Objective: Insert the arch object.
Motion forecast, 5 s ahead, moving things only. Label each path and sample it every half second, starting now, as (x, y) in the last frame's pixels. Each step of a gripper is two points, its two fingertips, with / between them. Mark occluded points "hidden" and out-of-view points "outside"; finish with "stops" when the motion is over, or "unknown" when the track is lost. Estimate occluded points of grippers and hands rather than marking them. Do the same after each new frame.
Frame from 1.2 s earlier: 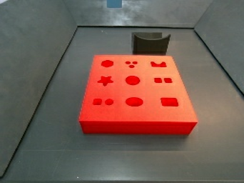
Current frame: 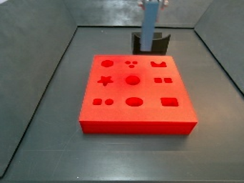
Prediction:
blue arch peg: (149, 25) (162, 27) (171, 29) (173, 32) (172, 35) (170, 37) (167, 39) (165, 41) (163, 43) (162, 45) (162, 46)
gripper: (158, 19)/(141, 19) (174, 22)/(157, 21) (183, 26)/(167, 23) (184, 30)/(170, 26) (180, 34)/(170, 28) (174, 38)/(168, 31) (170, 40)/(166, 34) (168, 41)/(166, 34) (162, 45)/(161, 38) (165, 46)/(163, 39) (164, 48)/(161, 41)

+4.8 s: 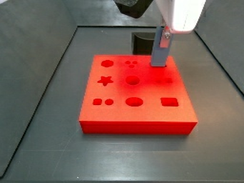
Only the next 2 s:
blue arch peg: (162, 46) (162, 47) (161, 51) (160, 59) (159, 64)
gripper: (164, 48)/(162, 41) (164, 48)/(161, 41) (166, 49)/(163, 42) (163, 57)/(160, 50) (161, 66)/(158, 59)

